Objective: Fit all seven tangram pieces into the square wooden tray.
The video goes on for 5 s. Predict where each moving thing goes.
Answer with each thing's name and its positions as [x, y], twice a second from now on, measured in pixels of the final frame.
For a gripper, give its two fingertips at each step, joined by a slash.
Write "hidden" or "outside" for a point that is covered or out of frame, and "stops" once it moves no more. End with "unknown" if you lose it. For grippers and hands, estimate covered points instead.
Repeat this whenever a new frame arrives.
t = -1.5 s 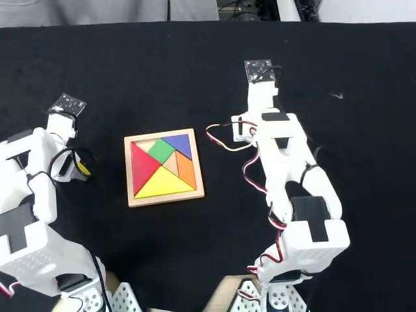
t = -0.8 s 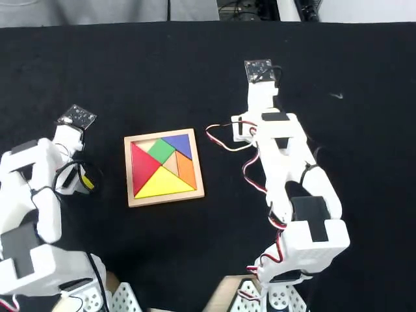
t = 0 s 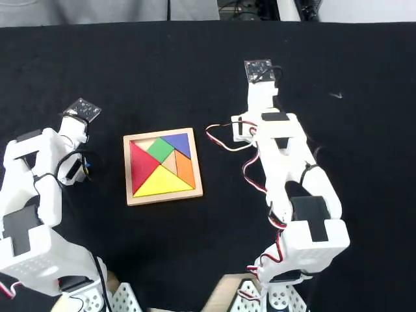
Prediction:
small blue triangle: [77, 168] [76, 167] [75, 166] hidden hidden hidden hidden hidden [57, 167] [52, 167] [44, 163]
left gripper: [88, 175]/[70, 164] [94, 169]/[74, 157] [99, 163]/[77, 151] [101, 165]/[79, 151] [100, 168]/[79, 154] [98, 163]/[78, 150] [91, 158]/[75, 148] [78, 158]/[63, 151] [70, 159]/[55, 154] [66, 159]/[50, 153] [59, 154]/[44, 150]

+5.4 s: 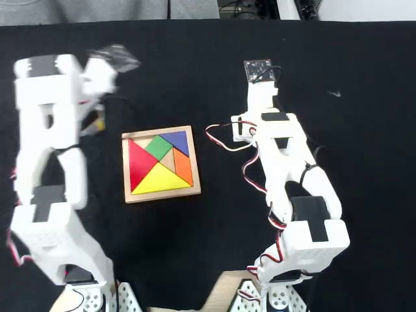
small blue triangle: hidden hidden [142, 137] [137, 142] [134, 143] [134, 137] [133, 138] [133, 138] [134, 138] [142, 139] [143, 140]
left gripper: [102, 130]/[87, 123] [146, 143]/[138, 132] [144, 142]/[137, 131] [141, 148]/[135, 136] [137, 148]/[131, 135] [132, 138]/[125, 127] [127, 128]/[118, 119] [142, 133]/[133, 123] [133, 129]/[124, 121] [146, 128]/[136, 120] [148, 120]/[137, 112]
right gripper: [257, 142]/[264, 142] [272, 138]/[278, 138] stops

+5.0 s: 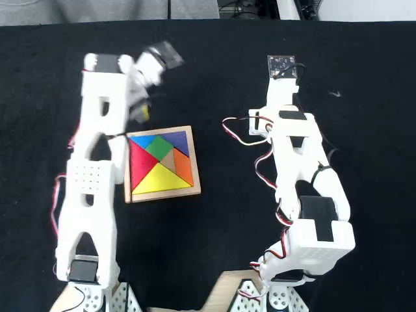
small blue triangle: [143, 140] [143, 140] [143, 140] [144, 140] [148, 140] [154, 139] stops
left gripper: [148, 120]/[137, 112] [133, 125]/[124, 120] [135, 131]/[125, 125] [136, 127]/[126, 122] [131, 143]/[123, 138] [131, 133]/[122, 129] [110, 134]/[100, 132] [90, 153]/[79, 152] [70, 173]/[57, 172] [72, 175]/[59, 173] [70, 140]/[54, 140]
right gripper: [272, 138]/[278, 138] [272, 138]/[278, 138] [272, 138]/[278, 138] [272, 138]/[278, 138] [272, 138]/[278, 138] [259, 139]/[265, 139] [227, 141]/[234, 139] [198, 140]/[204, 137] [169, 139]/[175, 136] [150, 137]/[155, 134] [216, 86]/[223, 84]

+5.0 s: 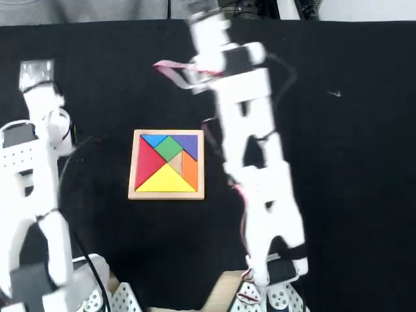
left gripper: [70, 140]/[54, 140] [53, 72]/[34, 77] [32, 92]/[5, 97] [60, 116]/[33, 121] [85, 135]/[60, 139] [99, 140]/[76, 143] [108, 168]/[87, 171] [117, 203]/[99, 203] stops
right gripper: [216, 86]/[223, 84] [282, 49]/[289, 49] [283, 89]/[292, 86] [286, 139]/[294, 137] [285, 173]/[292, 172] [274, 149]/[281, 148] [270, 152]/[276, 152] [263, 191]/[269, 189] [262, 194]/[268, 193] stops

